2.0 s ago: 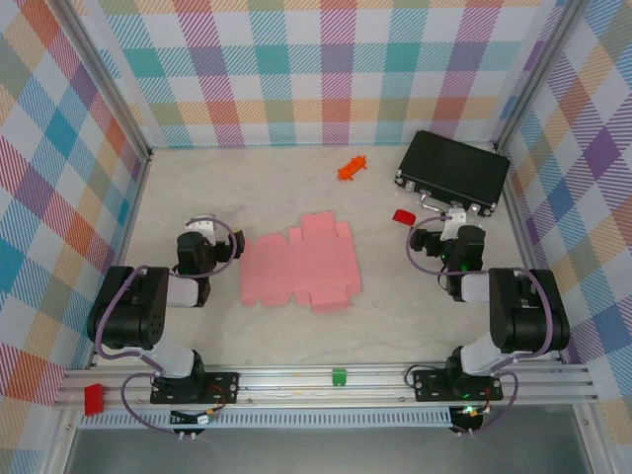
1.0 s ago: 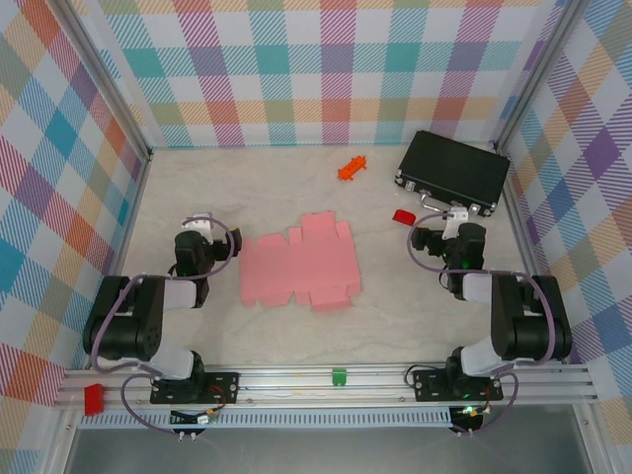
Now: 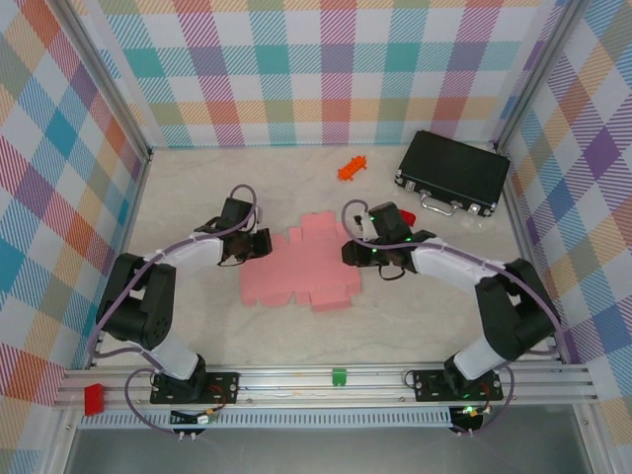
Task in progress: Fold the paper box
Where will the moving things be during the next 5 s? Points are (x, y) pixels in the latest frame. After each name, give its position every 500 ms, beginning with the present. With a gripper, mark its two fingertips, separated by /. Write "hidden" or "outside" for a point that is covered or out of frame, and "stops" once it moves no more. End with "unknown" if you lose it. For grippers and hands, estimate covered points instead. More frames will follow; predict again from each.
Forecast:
robot's left gripper: (267, 247)/(268, 247) (265, 263)/(265, 263) (268, 286)/(269, 286) (272, 271)/(273, 270) (272, 262)/(272, 262) (278, 269)/(278, 269) (270, 233)/(273, 232) (258, 216)/(267, 214) (251, 220)/(266, 217) (258, 221)/(268, 219) (270, 222)/(278, 221)
robot's right gripper: (344, 256)/(353, 256) (332, 268)/(333, 268) (321, 246)/(321, 246) (316, 237)/(317, 237) (327, 260)/(328, 260) (323, 247)/(324, 247) (311, 239)/(312, 239) (309, 245)/(309, 245) stops

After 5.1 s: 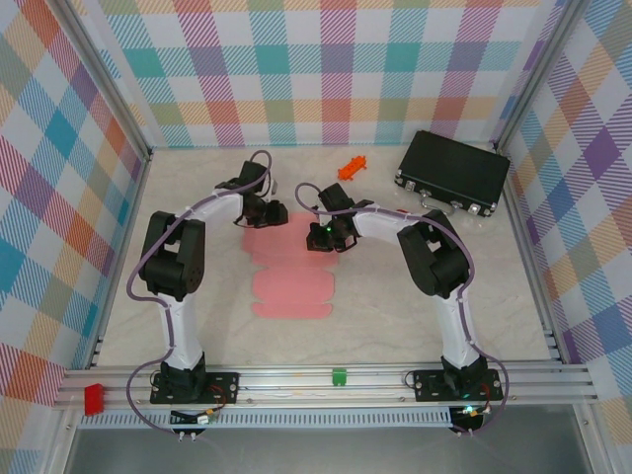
robot's left gripper: (274, 222)/(284, 221) (268, 218)/(280, 217) (277, 236)/(277, 236) (283, 259)/(283, 258) (284, 262)/(284, 262) (285, 260)/(285, 260) (286, 260)/(286, 260) (286, 259)/(286, 259) (265, 242)/(279, 237) (246, 261)/(265, 254) (256, 260)/(269, 255)
robot's right gripper: (309, 249)/(310, 249) (309, 247)/(310, 247) (321, 223)/(326, 224) (331, 212)/(343, 214) (327, 212)/(338, 213) (320, 213)/(329, 215) (313, 215)/(322, 218) (318, 214)/(330, 217) (319, 220)/(328, 220) (307, 248)/(311, 248) (308, 252)/(312, 252)

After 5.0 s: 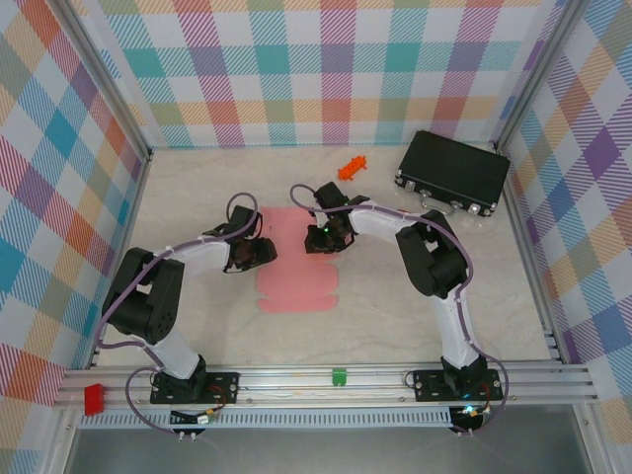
robot's left gripper: (256, 259)/(270, 254) (265, 254)/(276, 251) (271, 249)/(282, 247) (281, 238)/(281, 238) (290, 258)/(290, 258) (290, 258)/(290, 258) (291, 257)/(291, 257) (292, 256)/(292, 256) (292, 256)/(292, 256) (288, 243)/(296, 242) (280, 279)/(280, 279)
robot's right gripper: (308, 252)/(312, 252) (308, 252)/(312, 253) (307, 251)/(311, 251) (309, 236)/(316, 236) (333, 244)/(345, 245) (331, 250)/(344, 252) (324, 250)/(333, 251) (314, 246)/(322, 248) (314, 245)/(323, 247) (313, 213)/(322, 214) (309, 225)/(314, 226)

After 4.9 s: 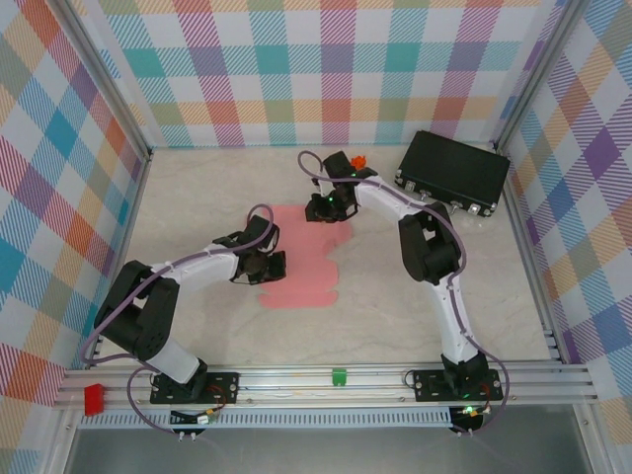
pink paper box: (298, 253) (299, 256) (307, 255) (309, 255) (309, 255) (309, 255) (312, 254) (314, 249) (316, 243) (318, 238) (318, 235)
robot's left gripper: (281, 273)/(281, 273) (273, 278)/(273, 278) (271, 268)/(271, 268) (271, 264)/(275, 264) (283, 267)/(284, 267) (283, 273)/(283, 273) (284, 273)/(284, 273) (284, 273)/(284, 273) (288, 269)/(288, 269) (295, 259)/(295, 259) (300, 253)/(300, 253)
robot's right gripper: (308, 220)/(313, 221) (315, 234)/(320, 235) (329, 247)/(336, 248) (321, 220)/(332, 219) (335, 209)/(348, 203) (334, 219)/(345, 212) (334, 224)/(343, 218) (336, 224)/(341, 220) (338, 216)/(340, 213) (334, 204)/(335, 202) (329, 200)/(329, 198)

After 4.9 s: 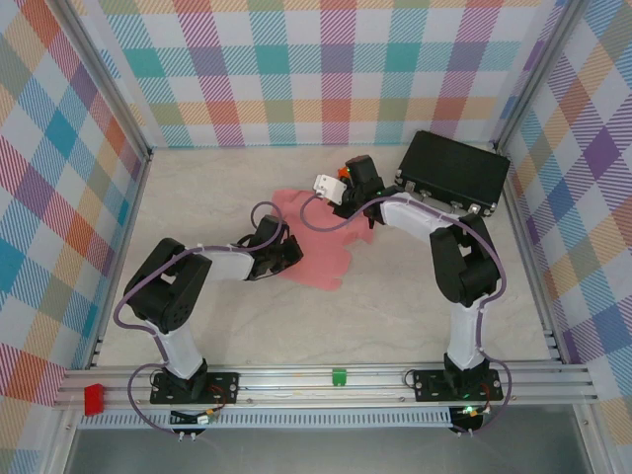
robot's left gripper: (299, 254)/(299, 254) (302, 249)/(302, 249) (304, 245)/(304, 245) (281, 246)/(292, 242) (233, 233)/(248, 227) (248, 220)/(266, 217) (259, 209)/(266, 208) (265, 208)/(265, 208) (273, 211)/(273, 211) (284, 216)/(284, 216) (286, 215)/(288, 215)
robot's right gripper: (329, 200)/(330, 199) (321, 201)/(321, 199) (319, 201)/(319, 199) (318, 198)/(318, 196) stops

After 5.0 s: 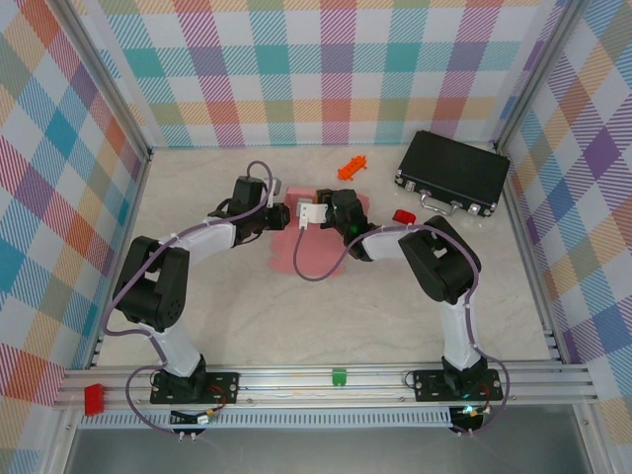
robot's left gripper: (285, 215)/(288, 215) (270, 217)/(284, 216) (234, 201)/(257, 197) (233, 212)/(249, 206) (251, 216)/(263, 212) (261, 219)/(272, 216) (273, 222)/(283, 220) (281, 220)/(288, 218) stops

